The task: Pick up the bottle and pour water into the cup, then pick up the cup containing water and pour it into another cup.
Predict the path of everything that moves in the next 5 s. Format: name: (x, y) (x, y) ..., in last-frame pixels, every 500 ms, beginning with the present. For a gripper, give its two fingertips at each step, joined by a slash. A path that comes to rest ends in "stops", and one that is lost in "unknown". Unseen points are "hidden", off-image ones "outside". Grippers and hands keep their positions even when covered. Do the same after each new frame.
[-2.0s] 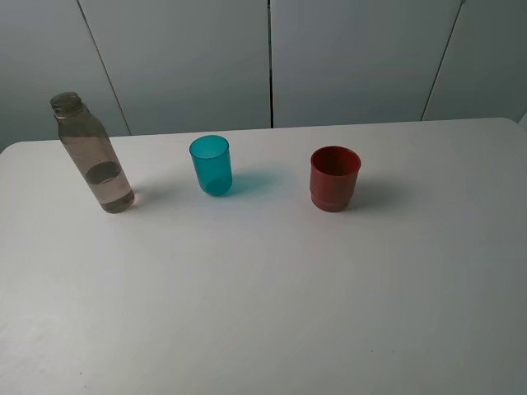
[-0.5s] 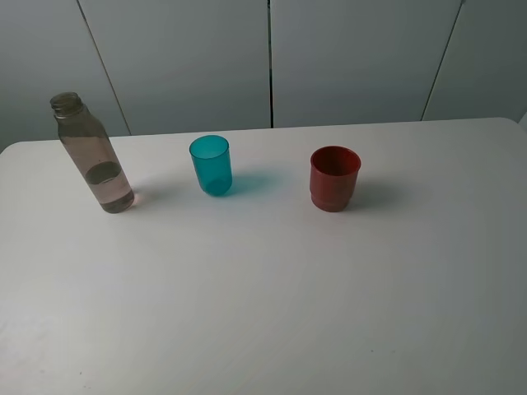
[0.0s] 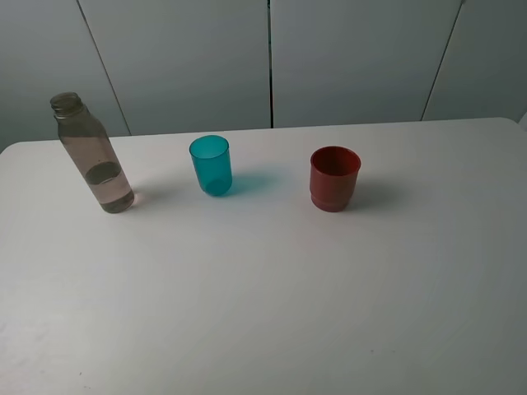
black robot gripper: outside outside (52, 156)/(2, 154) (68, 164)/(14, 165) (80, 168)/(26, 171) (97, 162)/(46, 163) (118, 155)/(71, 153) (129, 152)/(83, 149) (129, 151)/(89, 148) (129, 151)/(91, 148) (131, 148)/(93, 142)

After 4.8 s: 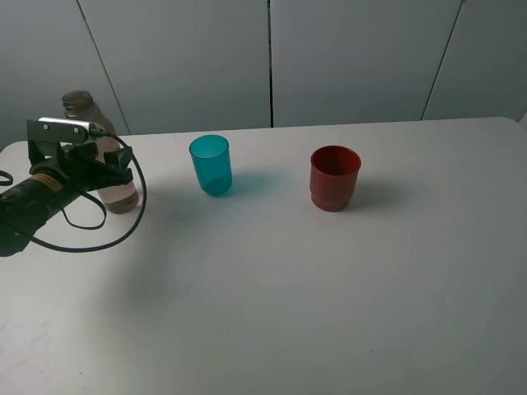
smoky transparent bottle: (100, 152) (96, 136) (98, 123) (103, 135) (104, 139) (107, 134) (110, 133) (109, 129) (109, 113) (107, 108) (92, 92)
black robot gripper: (132, 152)/(95, 148) (129, 140)/(90, 130) (131, 131)/(91, 117) (134, 146)/(97, 127) (135, 152)/(102, 125) (137, 149)/(105, 121) (139, 148)/(108, 121) (139, 144)/(107, 117) (137, 131)/(105, 102) (135, 127)/(103, 98) (122, 110)/(88, 81)

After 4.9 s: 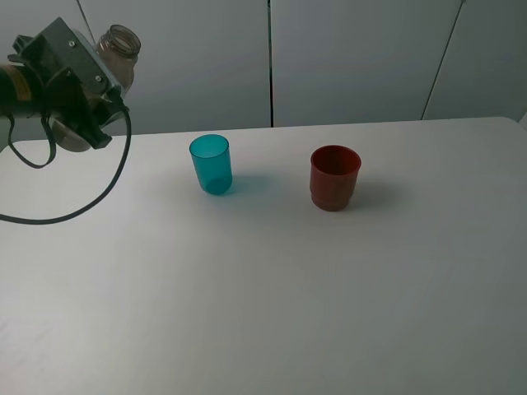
smoky transparent bottle: (94, 91) (86, 93) (85, 101) (101, 124) (117, 134) (122, 127) (124, 121) (124, 117) (125, 115) (130, 114) (136, 113)
black robot gripper: (124, 110)/(90, 81) (116, 111)/(82, 81) (113, 121)/(83, 87) (123, 145)/(103, 107) (134, 156)/(122, 116) (135, 151)/(128, 110) (135, 147)/(132, 104) (133, 145)/(133, 101) (132, 144)/(136, 100) (136, 143)/(143, 99) (140, 142)/(151, 99)

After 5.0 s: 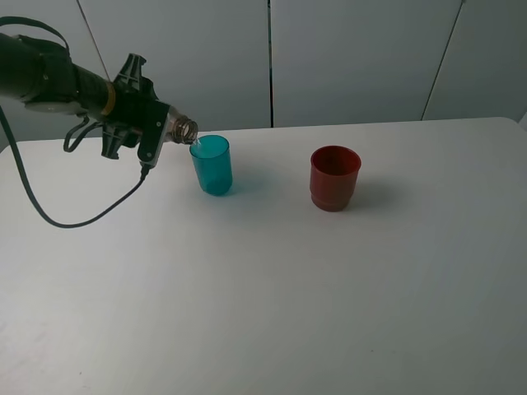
smoky transparent bottle: (136, 113) (137, 104) (138, 95) (138, 95) (138, 94) (139, 93) (140, 93) (140, 92) (142, 91) (146, 76) (152, 79)
black robot gripper: (140, 142)/(151, 99) (140, 132)/(151, 89) (141, 123)/(152, 80) (139, 122)/(153, 80) (138, 122)/(154, 80) (137, 121)/(155, 80) (136, 121)/(157, 80) (135, 120)/(158, 80) (135, 119)/(161, 80) (140, 106)/(166, 65) (144, 108)/(174, 69)

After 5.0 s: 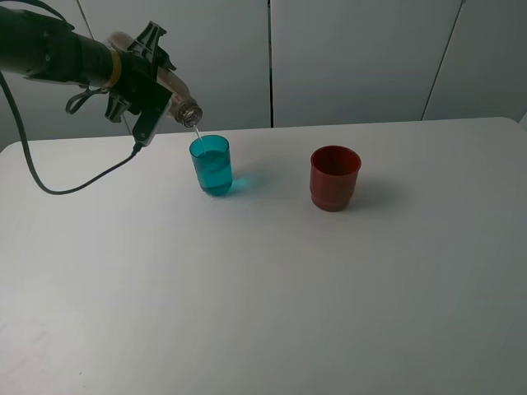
smoky transparent bottle: (152, 79) (154, 84) (162, 85) (167, 82) (133, 95) (102, 126) (77, 150) stops
black robot gripper: (144, 108)/(174, 69) (143, 112)/(178, 75) (151, 113)/(186, 76) (185, 104)/(171, 68) (163, 112)/(130, 91) (132, 134)/(99, 120) (109, 152)/(75, 143) (110, 152)/(76, 143) (104, 132)/(64, 122) (77, 57)/(30, 38) (151, 52)/(110, 34)

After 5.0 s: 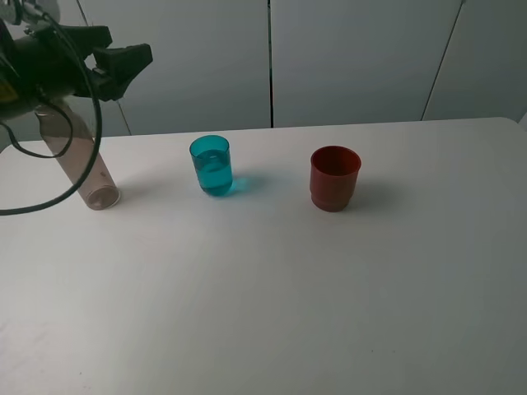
teal transparent cup: (212, 165) (212, 165) (212, 165) (212, 165) (212, 165) (212, 165) (212, 164) (213, 163) (216, 161) (218, 160) (220, 156)
black robot gripper: (151, 52)/(110, 34) (191, 143)/(157, 126) (209, 184)/(179, 166) (217, 180)/(189, 162) (227, 169)/(198, 151) (236, 160)/(207, 142) (238, 162)/(209, 146) (240, 163)/(212, 147) (242, 161)/(214, 146) (244, 160)/(217, 145) (247, 157)/(219, 142)

